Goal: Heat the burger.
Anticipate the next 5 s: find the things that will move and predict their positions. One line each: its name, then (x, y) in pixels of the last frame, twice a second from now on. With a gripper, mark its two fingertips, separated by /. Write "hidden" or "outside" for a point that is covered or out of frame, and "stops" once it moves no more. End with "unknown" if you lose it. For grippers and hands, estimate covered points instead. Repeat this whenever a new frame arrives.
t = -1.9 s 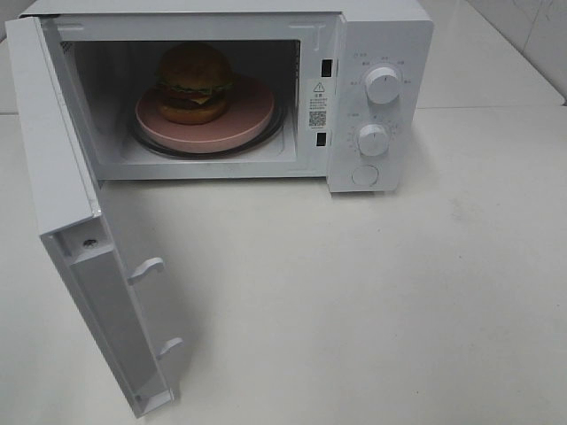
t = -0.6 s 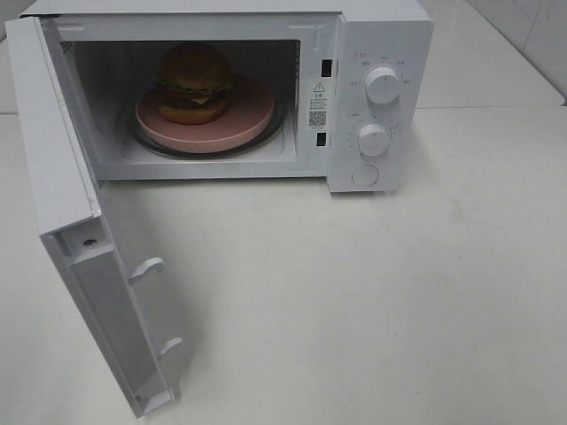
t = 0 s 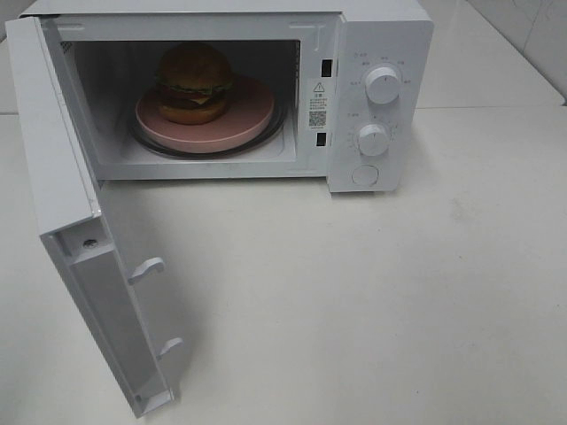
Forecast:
white microwave door: (84, 209) (84, 209) (84, 209) (84, 209) (87, 208) (136, 180) (172, 148) (181, 125) (187, 108) stops
left gripper: outside outside outside outside (37, 163)/(41, 172) (87, 152)/(92, 161) (159, 129)/(165, 136) (223, 103)/(230, 108) (273, 85)/(281, 88) (289, 112)/(300, 117) (310, 155)/(322, 160)

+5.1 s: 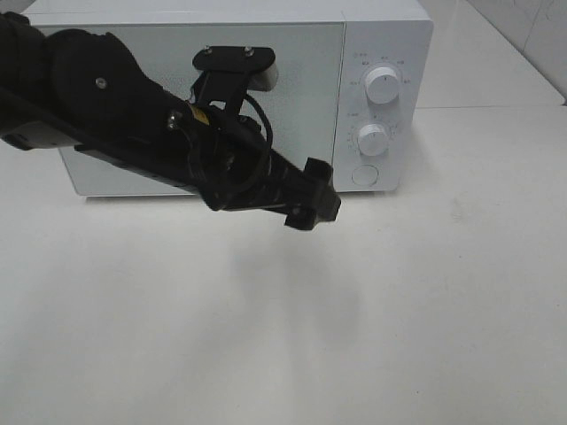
left gripper: (314, 164)/(327, 169) (230, 202)/(245, 212) (165, 176)/(181, 187) outside outside outside outside outside outside outside outside

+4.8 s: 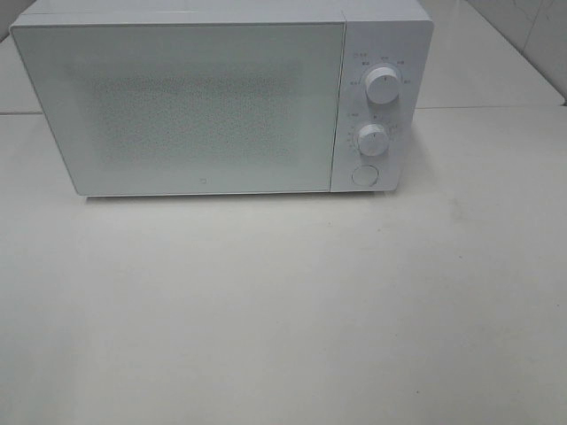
right gripper: outside outside outside outside (513, 90)/(565, 104) (509, 103)/(565, 119) (468, 147)/(565, 163) (414, 198)/(551, 212) (384, 190)/(534, 209) (378, 157)/(523, 182) (377, 132)/(519, 158)

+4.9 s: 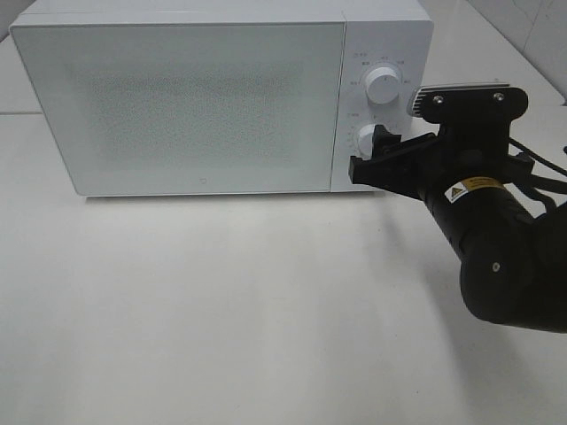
right gripper: (379, 130)/(523, 158) (368, 138)/(505, 161) (357, 141)/(486, 162) (346, 133)/(466, 155) (339, 127)/(452, 148) (339, 132)/(447, 151) (339, 137)/(441, 155) (339, 138)/(438, 156) (355, 133)/(403, 144) (357, 133)/(391, 143) (365, 128)/(381, 150)

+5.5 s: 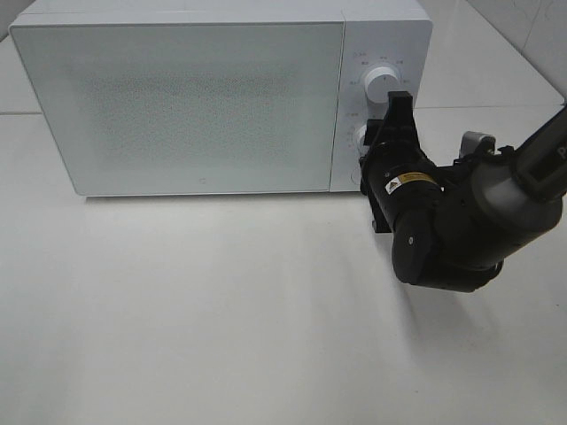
right gripper: (373, 124)/(371, 157) (377, 124)/(365, 156) (377, 124)/(366, 157) (380, 119)/(367, 164) (387, 122)/(384, 179) (396, 163)/(403, 203) (405, 223)/(417, 232) (464, 242)/(478, 233) (542, 218)/(556, 208) outside outside

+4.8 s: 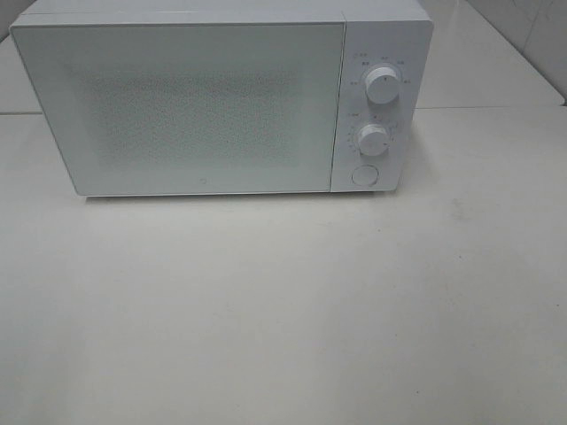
right gripper: outside outside outside outside outside (544, 105)/(565, 121) (504, 144)/(565, 161) (430, 184)/(560, 201) (382, 192)/(525, 214) (388, 190)/(482, 255) (404, 204)/(425, 274)

